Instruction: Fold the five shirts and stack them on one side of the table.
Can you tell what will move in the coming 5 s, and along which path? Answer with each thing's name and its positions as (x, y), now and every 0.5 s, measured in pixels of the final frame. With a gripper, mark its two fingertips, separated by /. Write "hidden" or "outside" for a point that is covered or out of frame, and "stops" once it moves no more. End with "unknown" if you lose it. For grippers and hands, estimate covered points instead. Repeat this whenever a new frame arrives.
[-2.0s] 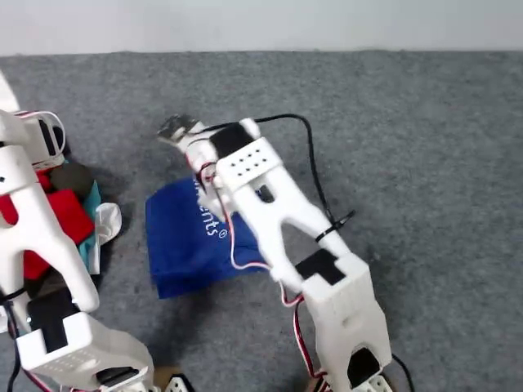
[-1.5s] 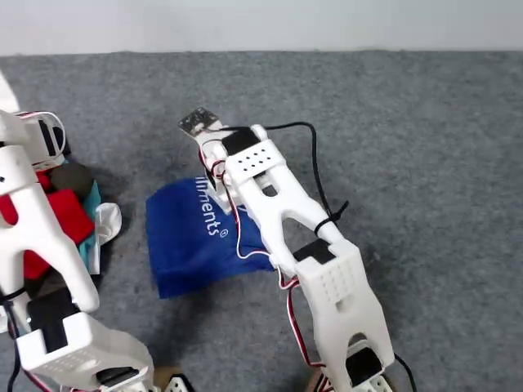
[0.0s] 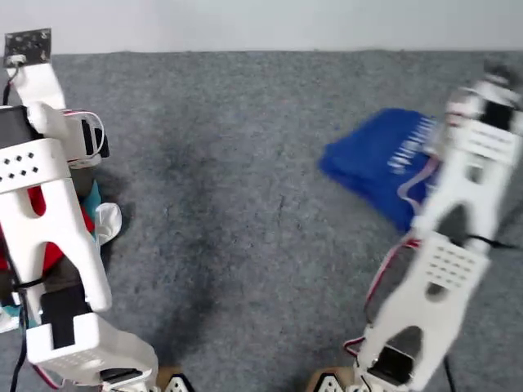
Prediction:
blue shirt with white print: (394, 170) (474, 219) (479, 229) stops
right gripper: (445, 159)/(436, 156) (521, 222)/(516, 217) outside (500, 200)/(472, 194) (487, 175)/(457, 167) (475, 152)/(443, 143) (470, 138)/(432, 132) (466, 124)/(421, 120) stops

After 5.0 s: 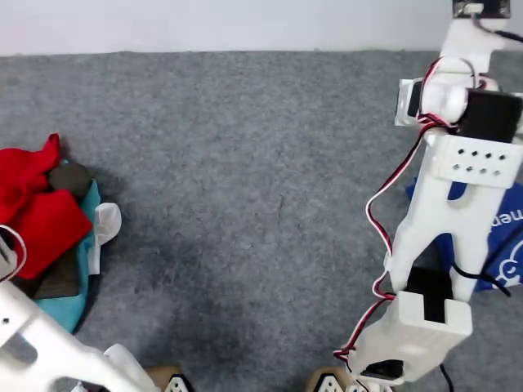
red shirt: (33, 208) (26, 204) (41, 186) (104, 146) (194, 143) (262, 164) (262, 206) (233, 209) (233, 217) stops
left gripper: outside outside outside (64, 100)/(83, 105) (158, 93)/(174, 103) (233, 115)/(246, 124) (221, 175)/(233, 178) (164, 199)/(177, 202) (159, 223)/(180, 227) (160, 238)/(182, 243) (173, 232)/(185, 236)
right gripper: (466, 124)/(421, 120) (465, 125)/(420, 121) (461, 128)/(416, 124) (450, 130)/(405, 130) (458, 147)/(415, 145) (463, 165)/(421, 161) (448, 184)/(407, 182) (407, 207)/(369, 212) (369, 226)/(336, 237) (339, 242)/(313, 256) (327, 237)/(313, 246)

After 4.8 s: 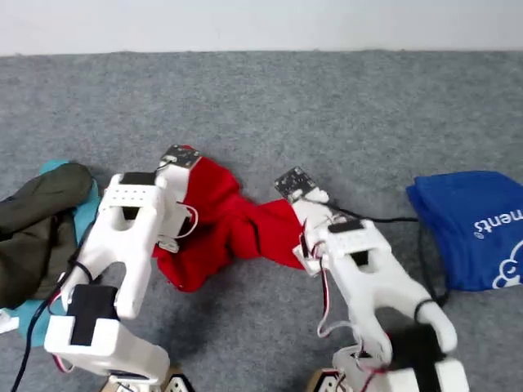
red shirt: (234, 224) (234, 216) (259, 214) (259, 209) (266, 220) (272, 230) stops
left gripper: (170, 238)/(184, 242) (178, 221)/(187, 224) (178, 221)/(187, 224) (172, 197)/(183, 200) (159, 213)/(184, 218) (155, 231)/(190, 239) (164, 235)/(198, 245) (172, 239)/(205, 251) (174, 243)/(206, 254) (188, 248)/(208, 255) (205, 244)/(215, 247)
right gripper: (330, 248)/(314, 259) (322, 216)/(312, 221) (379, 174)/(369, 180) (396, 174)/(386, 181) (397, 188)/(387, 195) (397, 197)/(387, 205) stops

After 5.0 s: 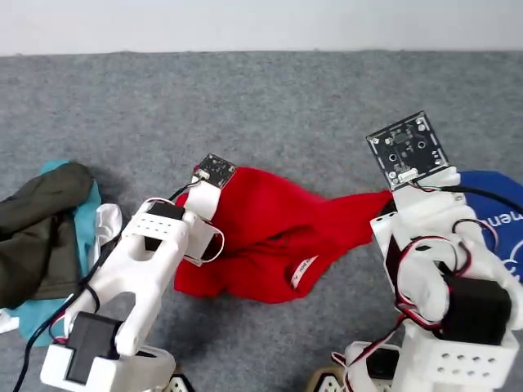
red shirt: (272, 231) (270, 233) (263, 244) (255, 256) (253, 265) (276, 253) (281, 176) (271, 141) (268, 142) (259, 191) (263, 235)
left gripper: (205, 244)/(215, 247) (190, 216)/(201, 220) (128, 217)/(143, 220) (65, 219)/(85, 220) (18, 215)/(42, 216) (48, 178)/(70, 182) (105, 81)/(118, 85) (92, 56)/(106, 59) (60, 75)/(76, 76) (27, 117)/(48, 118) (67, 146)/(84, 148)
right gripper: (395, 200)/(386, 207) (397, 199)/(387, 207) (442, 214)/(431, 222) (486, 229)/(474, 237) (521, 240)/(508, 248) (521, 219)/(507, 224) (470, 98)/(456, 101) (458, 61)/(443, 63) (495, 70)/(474, 68) (518, 119)/(500, 114) (471, 128)/(451, 128)

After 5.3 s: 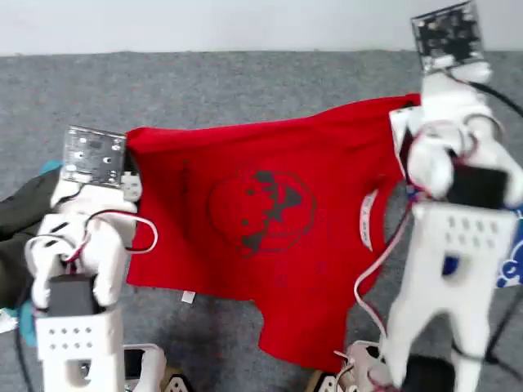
red shirt: (269, 220) (262, 202) (261, 203) (262, 222) (262, 238) (262, 245) (262, 246) (262, 248) stops
left gripper: (119, 147)/(130, 149) (136, 120)/(145, 123) (146, 127)/(155, 130) (145, 156)/(154, 159) (138, 192)/(148, 196) (137, 225)/(147, 229) (134, 241)/(145, 246) (127, 255)/(141, 260) (125, 235)/(144, 241) (124, 216)/(148, 221) (132, 206)/(158, 212)
right gripper: (419, 103)/(408, 107) (396, 84)/(386, 88) (382, 97)/(372, 101) (378, 140)/(368, 144) (375, 197)/(364, 204) (372, 258)/(363, 266) (372, 279)/(362, 287) (375, 281)/(361, 291) (384, 261)/(364, 271) (393, 241)/(367, 252) (395, 218)/(366, 228)

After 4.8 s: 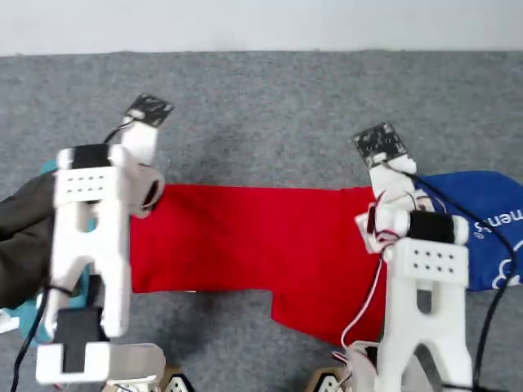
left gripper: (123, 204)/(150, 209) (142, 207)/(166, 214) (139, 200)/(161, 206) (132, 204)/(156, 210) (126, 225)/(151, 234) (123, 237)/(147, 244) (119, 241)/(143, 248) (132, 243)/(156, 249) (128, 250)/(150, 256) (109, 235)/(132, 239) (103, 220)/(126, 222)
right gripper: (399, 229)/(369, 240) (389, 208)/(362, 217) (384, 207)/(359, 214) (391, 199)/(366, 206) (402, 205)/(375, 213) (406, 217)/(378, 225) (406, 224)/(378, 234) (404, 231)/(376, 241) (404, 231)/(376, 241) (391, 238)/(365, 250) (339, 274)/(324, 295)

